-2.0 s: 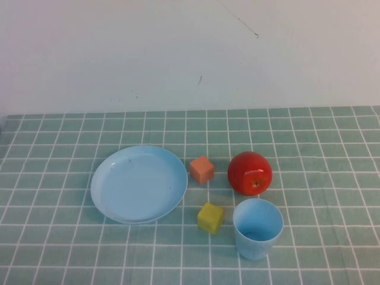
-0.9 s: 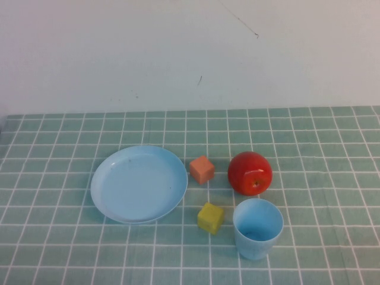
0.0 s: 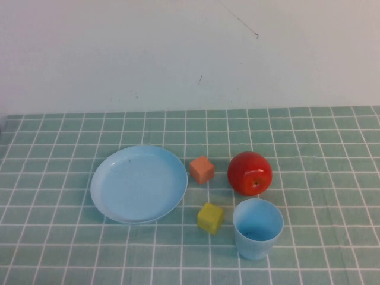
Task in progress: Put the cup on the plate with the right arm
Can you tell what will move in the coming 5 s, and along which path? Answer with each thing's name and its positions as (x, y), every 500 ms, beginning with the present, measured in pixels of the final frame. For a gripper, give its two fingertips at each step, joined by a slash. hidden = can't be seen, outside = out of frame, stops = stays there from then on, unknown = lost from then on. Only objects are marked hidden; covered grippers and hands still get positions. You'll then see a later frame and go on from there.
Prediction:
light blue cup: (258, 229) (258, 229) (258, 229) (258, 229) (258, 229) (258, 229) (246, 211) (220, 180) (170, 153) (153, 173) (148, 172)
robot's right gripper: outside outside outside (340, 196)/(341, 196) (299, 191)/(299, 191) (268, 200)/(286, 191) (272, 220)/(281, 214) (235, 156)/(236, 155) (178, 138)/(179, 138) (165, 163)/(166, 162) (160, 150)/(168, 144)

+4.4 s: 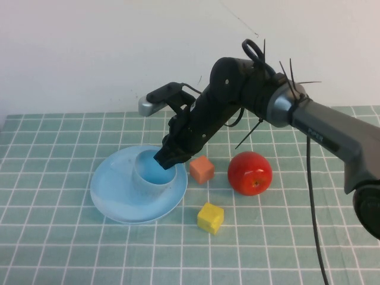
light blue cup: (154, 173) (149, 172) (144, 171) (140, 170) stops
robot's right gripper: (165, 162)/(166, 162) (160, 158)/(168, 152) (175, 117)/(178, 115) (258, 47)/(258, 47) outside outside outside outside outside outside outside

